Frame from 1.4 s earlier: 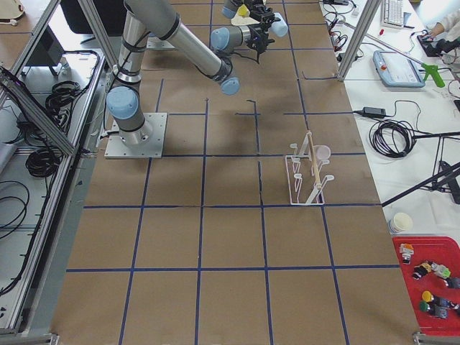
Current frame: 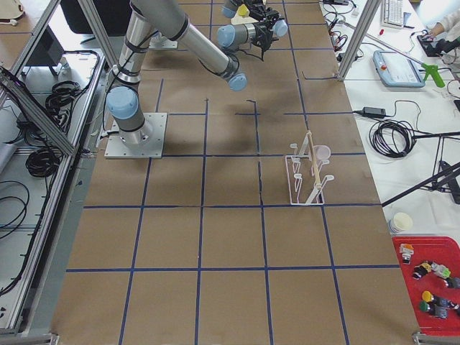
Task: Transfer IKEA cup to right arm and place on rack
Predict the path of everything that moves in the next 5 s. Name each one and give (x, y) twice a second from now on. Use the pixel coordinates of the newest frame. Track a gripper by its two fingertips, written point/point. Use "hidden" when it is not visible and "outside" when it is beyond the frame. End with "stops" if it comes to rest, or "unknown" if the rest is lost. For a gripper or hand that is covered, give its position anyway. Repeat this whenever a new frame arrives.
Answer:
light blue cup: (280, 27) (280, 27) (280, 27) (280, 27) (280, 27) (281, 29) (285, 34) (288, 39) (294, 58) (299, 84) (302, 107)
robot's left gripper: (271, 25)/(270, 25) (271, 25)/(270, 25) (271, 25)/(270, 25) (271, 24)/(270, 24) (273, 24)/(268, 24) (278, 17)/(264, 18) (275, 10)/(263, 11) (273, 2)/(263, 3) outside outside/(281, 0) outside/(280, 4)
robot's right gripper: (283, 19)/(278, 38) (283, 18)/(277, 37) (284, 17)/(278, 35) (284, 18)/(279, 32) (283, 17)/(279, 31) (283, 17)/(279, 31) (285, 17)/(282, 31) (291, 27)/(291, 43) (298, 48)/(299, 63) (303, 77)/(304, 91) (307, 102)/(307, 113)

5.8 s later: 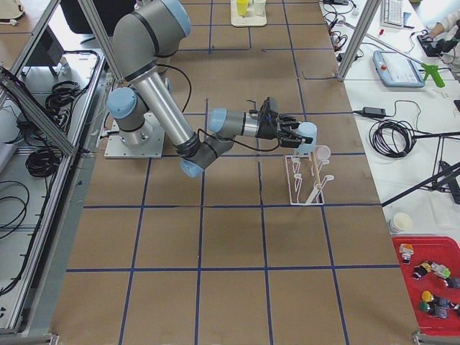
light blue cup: (306, 137) (316, 143) (326, 149) (334, 155) (334, 161) (334, 166) (334, 170) (335, 171) (335, 171) (334, 173) (328, 181)
robot's right gripper: (310, 128)/(313, 140) (322, 134)/(327, 148) (331, 140)/(338, 153) (337, 147)/(345, 160) (336, 157)/(343, 171) (335, 159)/(342, 174) (337, 161)/(345, 176) (337, 160)/(345, 175) (337, 162)/(345, 176) (337, 161)/(345, 176) (335, 160)/(345, 180)

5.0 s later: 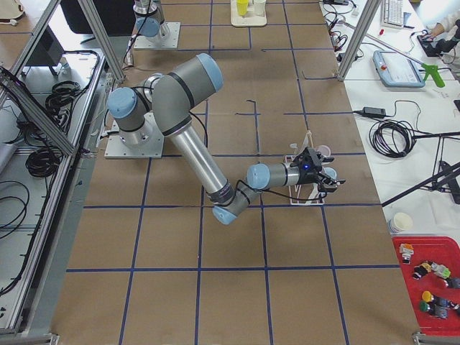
robot's right gripper: (335, 160)/(345, 181) (338, 154)/(349, 175) (340, 143)/(350, 165) (328, 133)/(337, 156) (305, 120)/(310, 143) (278, 86)/(283, 108) (267, 59)/(270, 78) (258, 43)/(262, 58) (250, 35)/(255, 48) (250, 40)/(253, 54) (247, 43)/(250, 57)

